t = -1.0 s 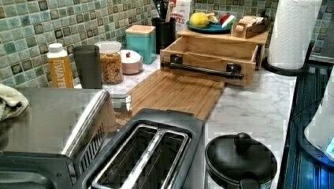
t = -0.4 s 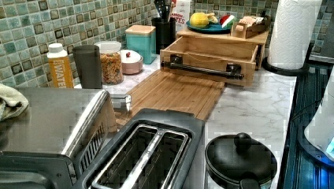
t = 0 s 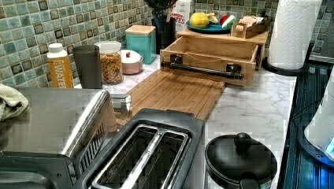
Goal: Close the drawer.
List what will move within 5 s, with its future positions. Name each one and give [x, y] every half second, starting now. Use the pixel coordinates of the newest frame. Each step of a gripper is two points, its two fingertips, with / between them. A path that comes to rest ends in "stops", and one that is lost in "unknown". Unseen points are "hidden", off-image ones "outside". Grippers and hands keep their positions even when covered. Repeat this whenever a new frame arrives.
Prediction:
wooden drawer with black handle: [210, 60] [210, 60] [210, 60] [210, 60] [211, 59] [212, 57] [215, 53] [219, 48] [221, 46] stops
black robot gripper: [161, 33]/[163, 32] [161, 54]/[164, 53] [164, 72]/[167, 71] [180, 84]/[183, 83] [186, 81]/[189, 80] [194, 77]/[197, 76] [198, 71]/[202, 71] [204, 64]/[207, 64] [206, 60]/[209, 60] stops

